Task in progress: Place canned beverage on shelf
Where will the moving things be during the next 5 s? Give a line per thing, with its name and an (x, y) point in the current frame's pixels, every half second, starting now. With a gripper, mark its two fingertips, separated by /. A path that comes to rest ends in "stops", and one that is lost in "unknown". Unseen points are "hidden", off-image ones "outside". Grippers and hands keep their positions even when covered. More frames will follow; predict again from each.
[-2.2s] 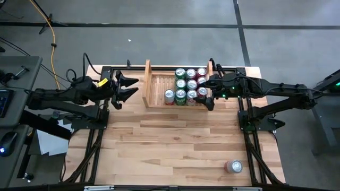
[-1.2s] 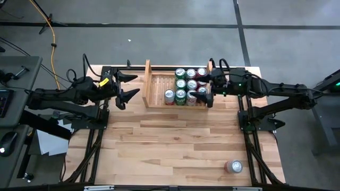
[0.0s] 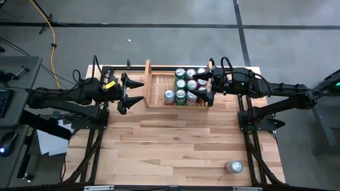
silver and pink beverage can: (233, 167) (233, 167) (233, 167) (233, 167) (233, 167) (233, 167) (233, 167) (233, 167) hidden (180, 97) (175, 98)
robot's left gripper: (144, 85)/(144, 97) (144, 85)/(144, 97) (144, 85)/(144, 97) (144, 84)/(144, 96) (144, 84)/(144, 95) (144, 84)/(144, 95) (144, 84)/(144, 95) (144, 84)/(144, 95) (144, 83)/(143, 94) (155, 88)/(154, 100) (164, 88)/(163, 103)
robot's right gripper: (189, 91)/(192, 77) (189, 91)/(192, 77) (189, 91)/(192, 77) (189, 91)/(192, 77) (195, 116)/(191, 104) (218, 156)/(223, 146) (231, 168)/(244, 161) (231, 171)/(243, 163) (232, 166)/(239, 158) (196, 123)/(200, 112) (178, 102)/(181, 91)

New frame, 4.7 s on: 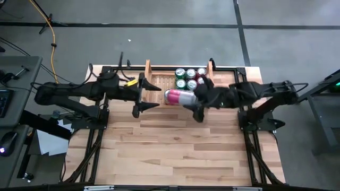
silver and pink beverage can: (180, 97) (172, 99) (170, 97) (171, 90) (168, 77) (167, 80) (161, 79) (164, 86) (166, 92) (167, 96) (165, 94)
robot's left gripper: (161, 90)/(160, 104) (164, 88)/(164, 102) (164, 90)/(163, 104) (145, 76)/(147, 90) (131, 74)/(136, 85) (133, 78)/(139, 88) (143, 78)/(148, 89) (157, 80)/(160, 93) (166, 88)/(166, 104) (169, 90)/(167, 106) (167, 90)/(166, 102)
robot's right gripper: (185, 107)/(189, 96) (175, 106)/(178, 95) (173, 105)/(175, 93) (174, 99)/(177, 88) (169, 82)/(175, 73) (171, 87)/(176, 79) (165, 85)/(168, 75) (178, 98)/(179, 87) (175, 102)/(177, 89) (172, 102)/(174, 89) (173, 103)/(175, 86)

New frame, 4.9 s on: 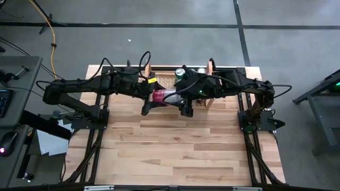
silver and pink beverage can: (167, 97) (156, 85) (149, 79) (159, 79) (162, 85) (161, 89) (164, 87) (169, 86) (172, 86) (163, 76) (167, 80)
robot's left gripper: (168, 92)/(167, 103) (157, 82)/(158, 93) (150, 78)/(149, 86) (164, 77)/(164, 85) (166, 90)/(161, 96) (166, 88)/(161, 94) (166, 87)/(161, 93) (166, 82)/(162, 87) (145, 60)/(148, 67) (135, 53)/(142, 62) (135, 54)/(142, 63)
robot's right gripper: (172, 104)/(174, 87) (190, 96)/(194, 81) (169, 101)/(174, 89) (166, 80)/(170, 71) (167, 93)/(165, 80) (167, 93)/(165, 81) (167, 93)/(165, 83) (176, 89)/(175, 79) (173, 87)/(175, 78) (157, 75)/(163, 67) (161, 81)/(166, 74)

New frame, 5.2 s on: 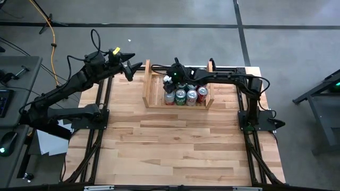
robot's right gripper: (164, 82)/(169, 76) (164, 84)/(170, 77) (166, 85)/(172, 78) (167, 86)/(173, 79) (167, 86)/(173, 79) (167, 86)/(173, 79) (168, 86)/(174, 79) (167, 79)/(173, 69) (169, 71)/(174, 60) (174, 74)/(177, 63) (188, 74)/(188, 73)

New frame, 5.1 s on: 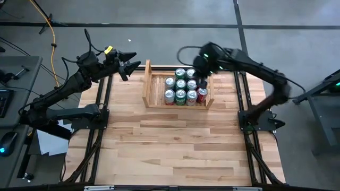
robot's left gripper: (136, 54)/(141, 61) (136, 52)/(140, 59) (144, 69)/(144, 76) (142, 94)/(142, 94) (137, 89)/(137, 89) (141, 90)/(141, 90) (141, 87)/(141, 87) stops
robot's right gripper: (192, 75)/(192, 75) (206, 80)/(206, 79) (207, 86)/(207, 86) (205, 95)/(205, 95) stops

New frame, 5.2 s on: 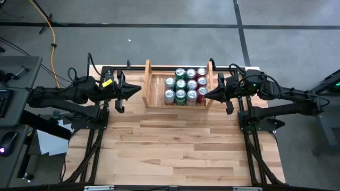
robot's left gripper: (142, 87)/(142, 87) (134, 87)/(134, 87) (133, 95)/(133, 95) (130, 96)/(130, 96) (132, 98)/(132, 98) stops
robot's right gripper: (204, 97)/(204, 97) (204, 97)/(204, 97) (204, 97)/(204, 97) (204, 96)/(204, 96) (208, 104)/(208, 104) (211, 104)/(211, 104) (212, 107)/(212, 107) (210, 111)/(210, 111) stops

